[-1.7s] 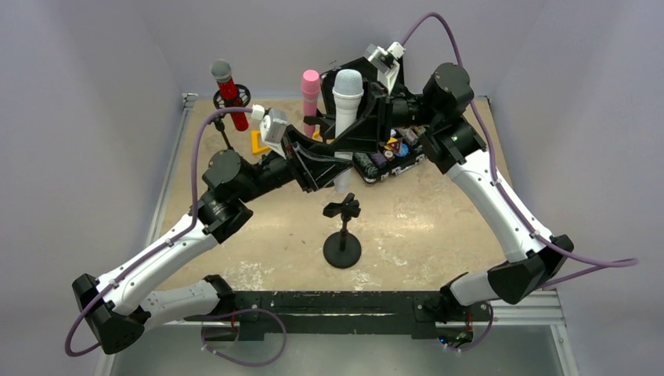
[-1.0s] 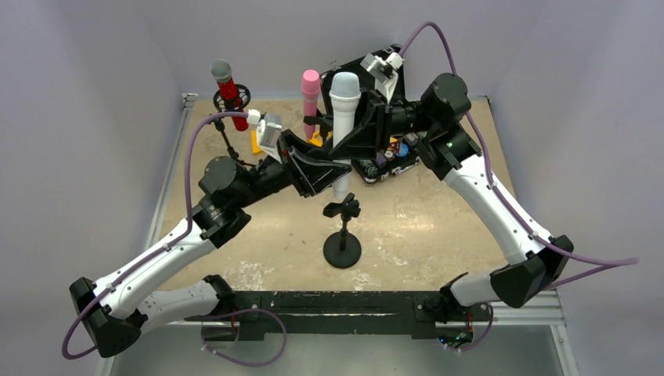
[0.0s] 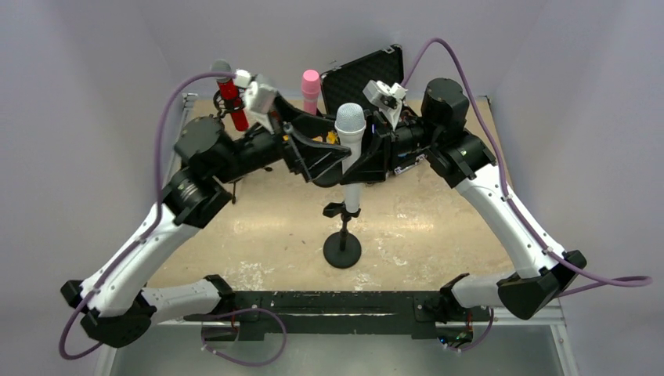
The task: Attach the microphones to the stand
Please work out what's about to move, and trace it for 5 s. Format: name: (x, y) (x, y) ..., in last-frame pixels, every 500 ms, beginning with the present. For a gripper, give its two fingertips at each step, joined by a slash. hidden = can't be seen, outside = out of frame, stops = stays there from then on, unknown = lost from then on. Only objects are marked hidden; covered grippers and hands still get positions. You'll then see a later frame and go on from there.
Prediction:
white microphone: (351, 154) (346, 155) (325, 162) (273, 196) (286, 215) (302, 210) (312, 206) (318, 202) (328, 202) stops
robot's left gripper: (335, 124)/(349, 148) (360, 132)/(365, 143) (332, 141)/(336, 155) (267, 184)/(273, 201) (295, 203)/(301, 217) (312, 195)/(317, 210) (319, 193)/(323, 207) (324, 189)/(328, 204) (336, 187)/(339, 201) (332, 185)/(338, 204) (317, 187)/(326, 219)
robot's right gripper: (339, 178)/(334, 167) (340, 176)/(335, 165) (348, 196)/(336, 162) (359, 219)/(348, 179) (353, 221)/(341, 186) (351, 226)/(339, 197) (348, 222)/(340, 202) (346, 218)/(342, 208) (345, 220)/(341, 208) (357, 233)/(344, 201) (371, 239)/(360, 204)

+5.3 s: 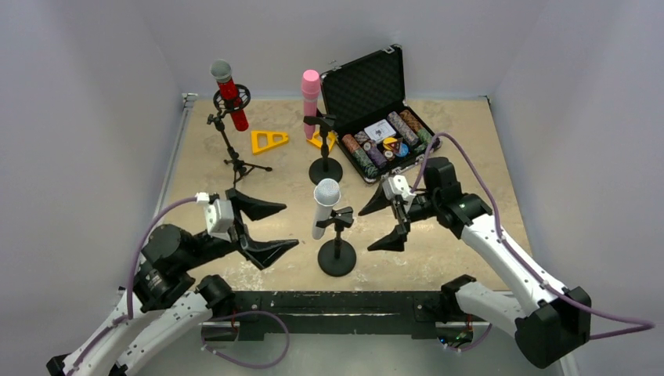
white microphone: (325, 206) (325, 206) (325, 206) (317, 195) (368, 145) (417, 111) (451, 104) (473, 110) (483, 115) stops
black round-base microphone stand: (336, 246) (336, 246) (336, 246) (343, 247) (377, 207) (417, 171) (442, 166) (454, 169) (457, 173) stops
robot's left gripper: (287, 205)/(298, 238) (270, 218)/(290, 239) (266, 222)/(286, 240) (262, 224)/(282, 242) (259, 226)/(280, 243) (258, 225)/(279, 244) (258, 225)/(279, 244) (258, 225)/(279, 244) (253, 221)/(274, 242) (249, 221)/(271, 242) (244, 223)/(268, 244)
robot's right gripper: (367, 248)/(358, 215) (346, 244)/(336, 217) (338, 243)/(330, 225) (336, 232)/(336, 231) (376, 191)/(376, 190) (423, 153)/(424, 152) (453, 148)/(454, 148) (454, 156)/(457, 154) (456, 169)/(466, 161) (459, 179)/(477, 168) (461, 199)/(480, 185)

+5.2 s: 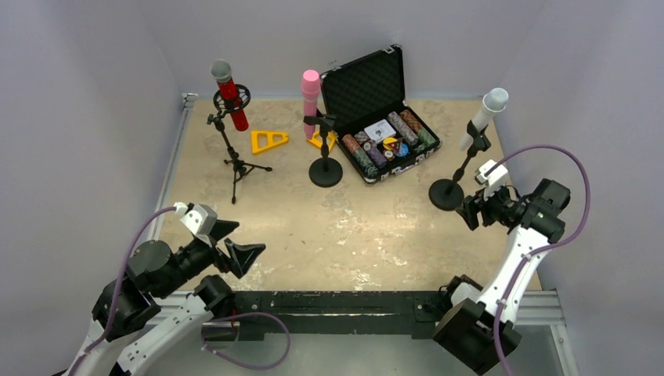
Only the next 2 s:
robot's left gripper: (240, 223)/(264, 244) (236, 219)/(261, 238) (240, 197)/(269, 213) (239, 185)/(269, 202) (238, 184)/(266, 204)
robot's right gripper: (457, 209)/(476, 193) (439, 215)/(456, 194) (408, 220)/(418, 193) (405, 190)/(424, 165) (410, 173)/(435, 152)

